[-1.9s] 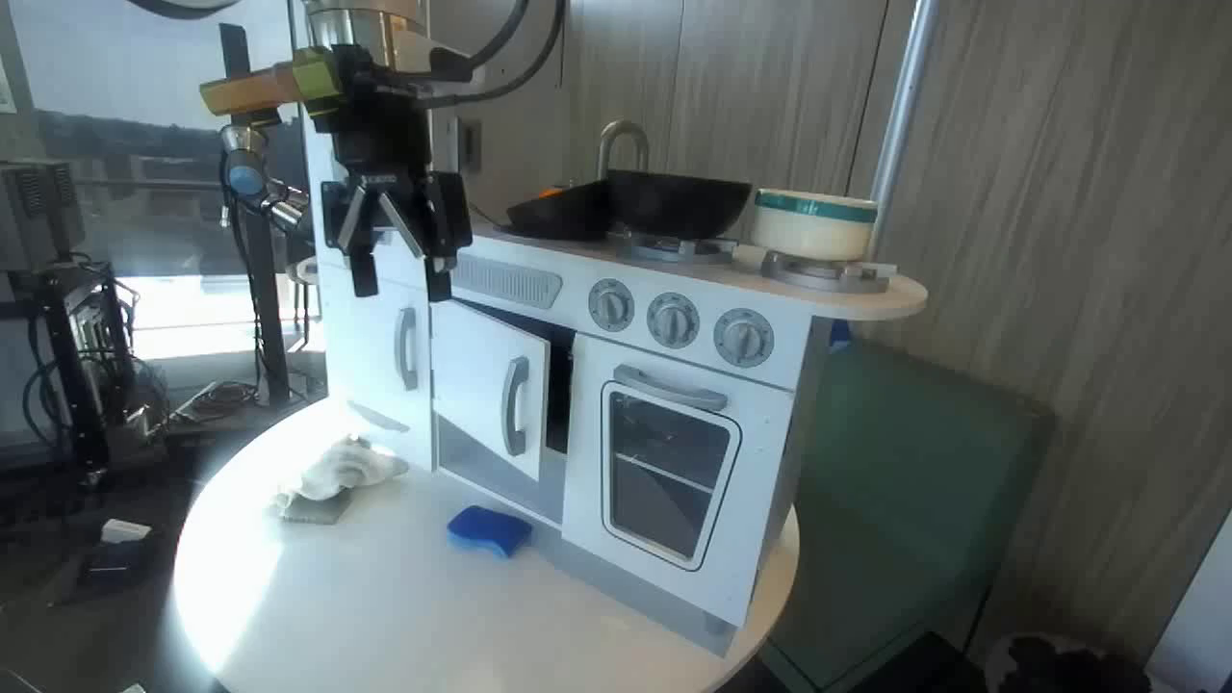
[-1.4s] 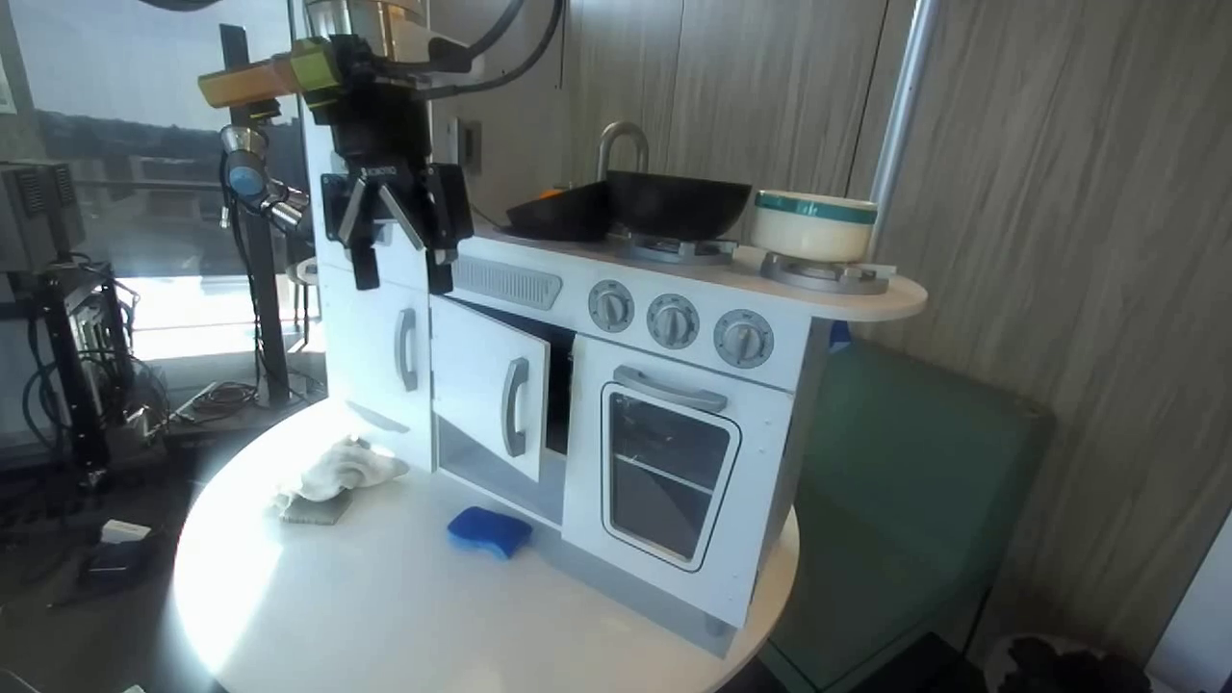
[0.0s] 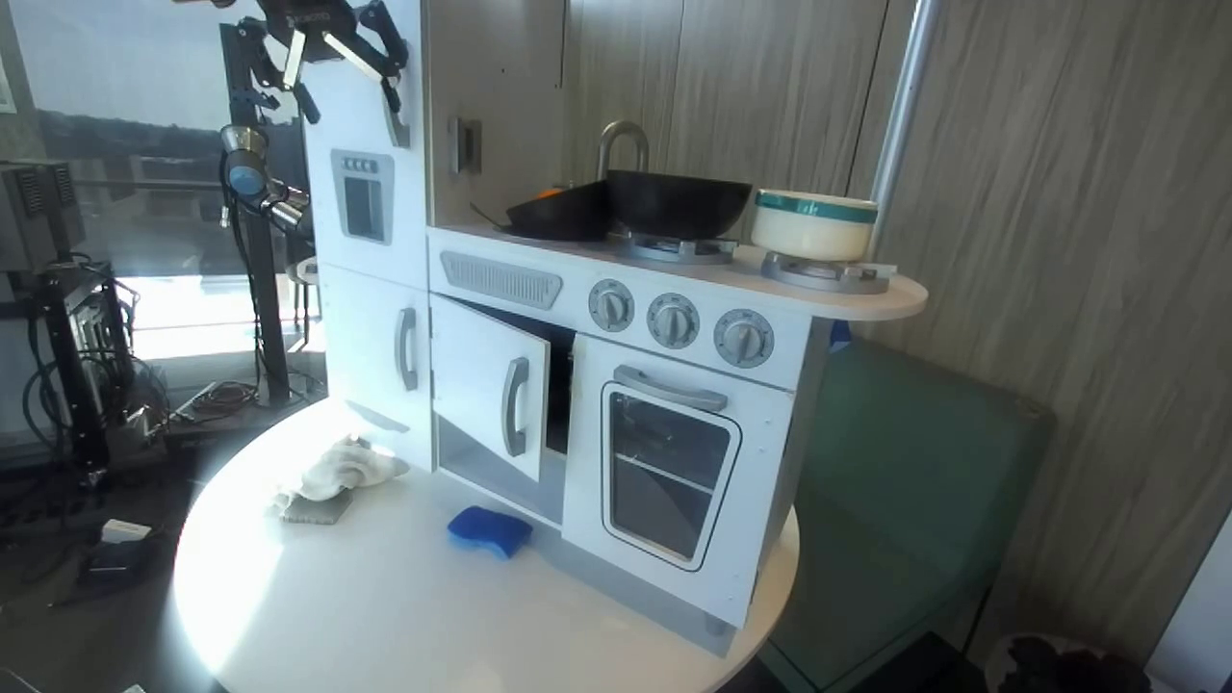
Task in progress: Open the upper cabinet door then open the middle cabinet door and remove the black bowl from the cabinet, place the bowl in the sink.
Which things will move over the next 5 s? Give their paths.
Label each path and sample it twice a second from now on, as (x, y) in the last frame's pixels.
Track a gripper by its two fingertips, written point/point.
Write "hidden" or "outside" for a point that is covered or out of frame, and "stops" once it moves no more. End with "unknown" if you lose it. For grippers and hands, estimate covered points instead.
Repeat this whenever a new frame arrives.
tall white cabinet door: (366, 135) (366, 135) (366, 135) (364, 135) (358, 135) (349, 137) (346, 137) (339, 137) (320, 138) (281, 139) (242, 139)
gripper: (395, 109)/(320, 122) (382, 86)/(311, 105) (397, 100)/(329, 121) (406, 100)/(340, 124) (385, 101)/(314, 120) (358, 117)/(273, 131) (457, 88)/(383, 113) (522, 79)/(464, 102) (486, 78)/(429, 89) (413, 89)/(348, 90) (318, 118)/(239, 117)

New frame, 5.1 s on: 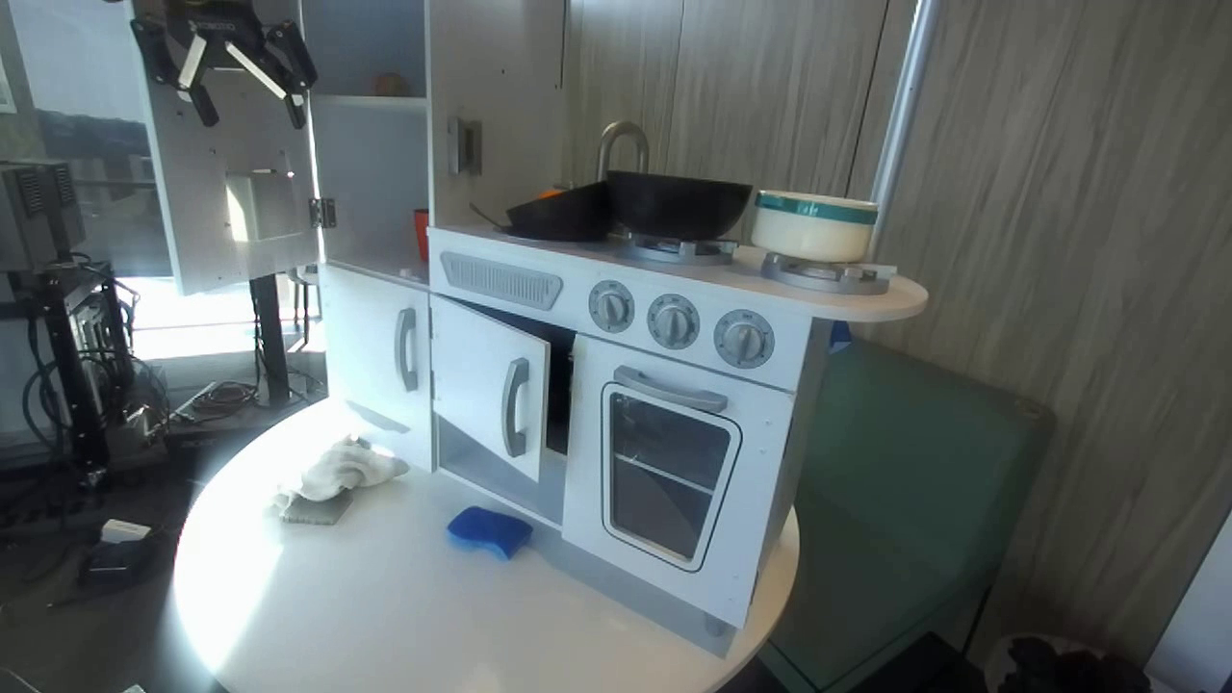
tall white cabinet door: (231, 139) (205, 134) (197, 133) (196, 133) (200, 133) (204, 133) (214, 135) (230, 137) (246, 139) (267, 139) (287, 139)
gripper: (299, 126)/(218, 125) (267, 126)/(181, 128) (327, 122)/(247, 127) (329, 142)/(246, 142) (352, 214)/(260, 201) (404, 327)/(318, 312) (500, 334)/(423, 342) (542, 332)/(469, 349) (544, 347)/(473, 362) (496, 371)/(420, 381) (513, 347)/(438, 367)

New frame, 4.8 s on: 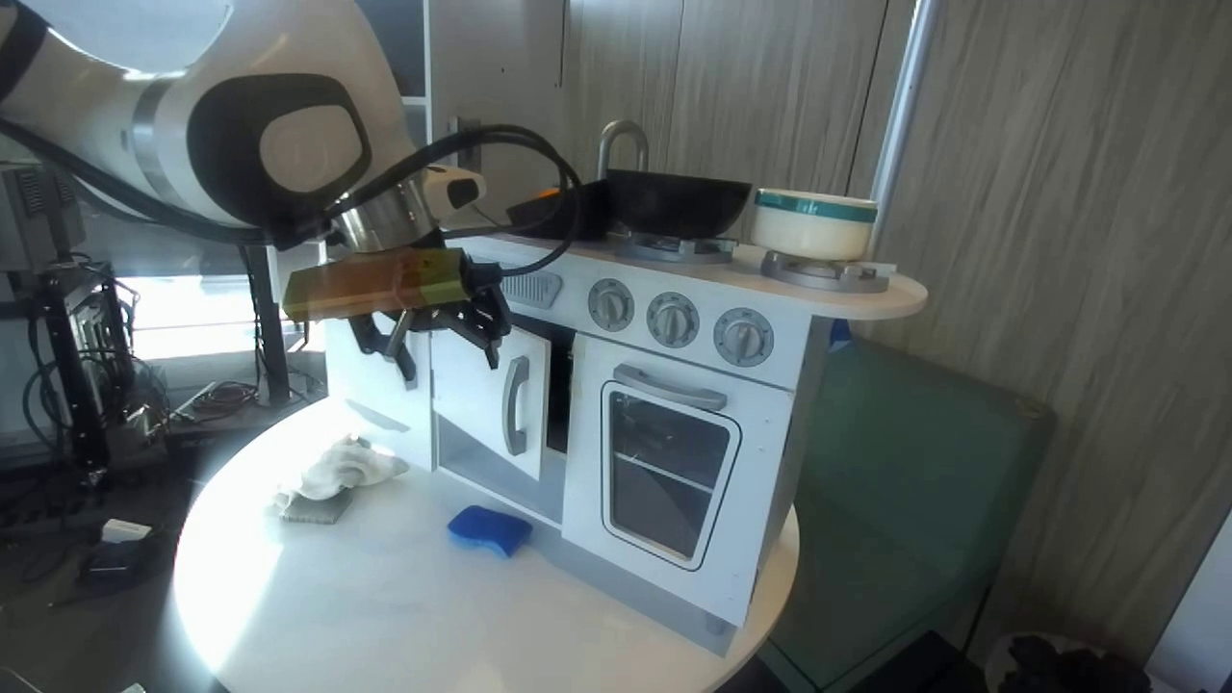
tall white cabinet door: (279, 139) (299, 139) (318, 139) (337, 139) (343, 138) stops
small white cabinet door: (487, 383) (487, 383) (487, 383) (487, 383) (487, 383) (487, 383) (487, 383) (483, 385) (453, 393) (396, 393) (345, 387)
gripper: (493, 366)/(415, 378) (533, 333)/(459, 360) (530, 335)/(457, 363) (517, 343)/(444, 370) (517, 343)/(444, 370) (541, 322)/(469, 351) (548, 320)/(480, 347) (535, 342)/(465, 363) (476, 343)/(400, 360) (406, 351)/(322, 364) (328, 339)/(240, 356)

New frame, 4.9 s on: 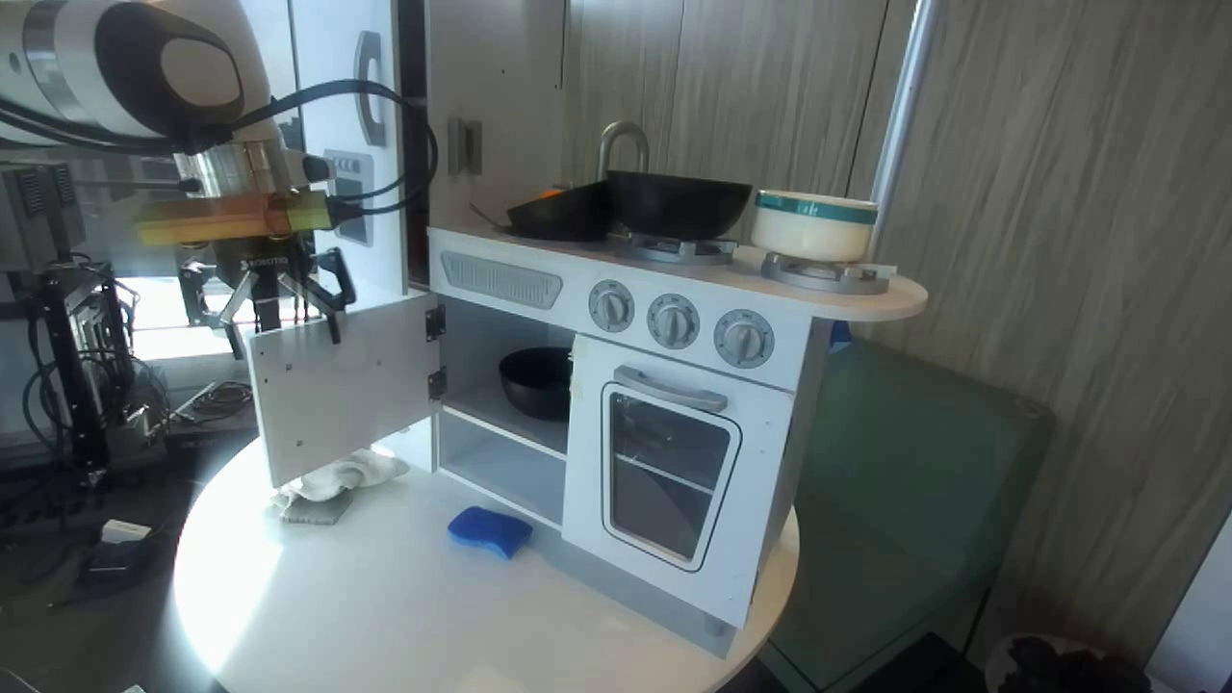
small white cabinet door: (346, 389) (335, 375) stops
gripper: (336, 341)/(248, 358) (314, 325)/(228, 343) (310, 236)/(226, 249) (406, 246)/(325, 253) (472, 352)/(402, 342) (483, 370)/(419, 355) (437, 407)/(386, 371) (453, 422)/(424, 372) (499, 423)/(487, 367) (480, 393)/(474, 337) (494, 416)/(491, 356)

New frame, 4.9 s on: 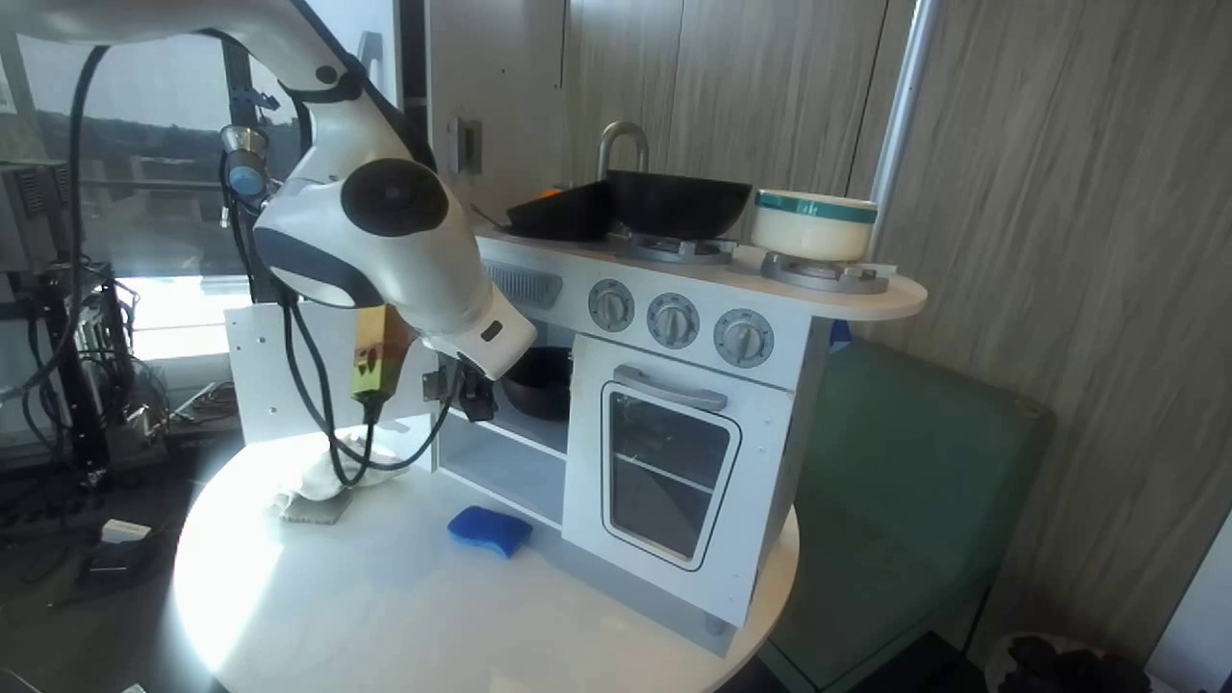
black bowl: (551, 383) (551, 383) (552, 383) (551, 383) (535, 376) (497, 387) (468, 423) (454, 495) (396, 540) (344, 511) (311, 464)
gripper: (489, 410)/(486, 350) (494, 425)/(492, 365) (513, 441)/(516, 381) (527, 446)/(531, 390) (522, 448)/(524, 424) (493, 443)/(493, 439) (466, 473)/(466, 469) (455, 557)/(455, 553) (391, 615)/(392, 611) (351, 551)/(352, 548) (320, 511)/(321, 508)

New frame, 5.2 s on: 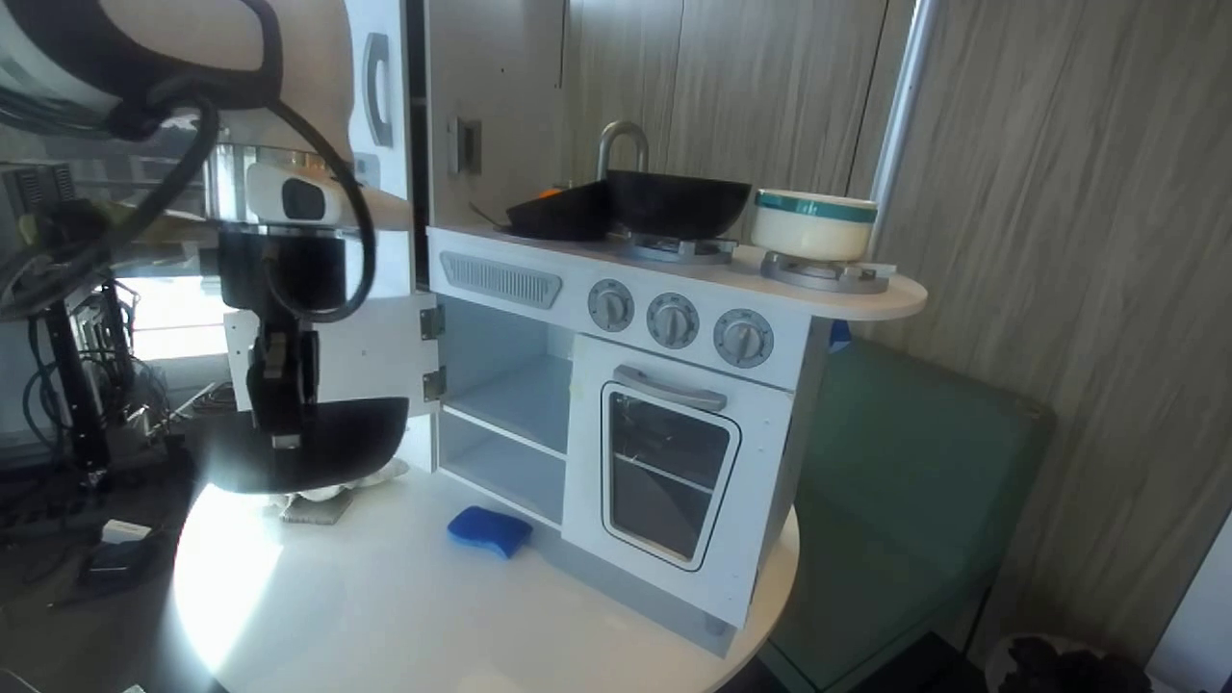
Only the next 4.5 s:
black bowl: (298, 445) (249, 294) (204, 130) (330, 102) (443, 108) (517, 126) (540, 146) (536, 156) (533, 166) (531, 171)
gripper: (299, 478)/(300, 475) (257, 330)/(259, 328) (198, 135)/(200, 135) (321, 101)/(323, 102) (459, 124)/(461, 124) (499, 134)/(501, 134) (531, 164)/(532, 164) (527, 167)/(537, 163) (514, 151)/(536, 143) (471, 133)/(498, 128)

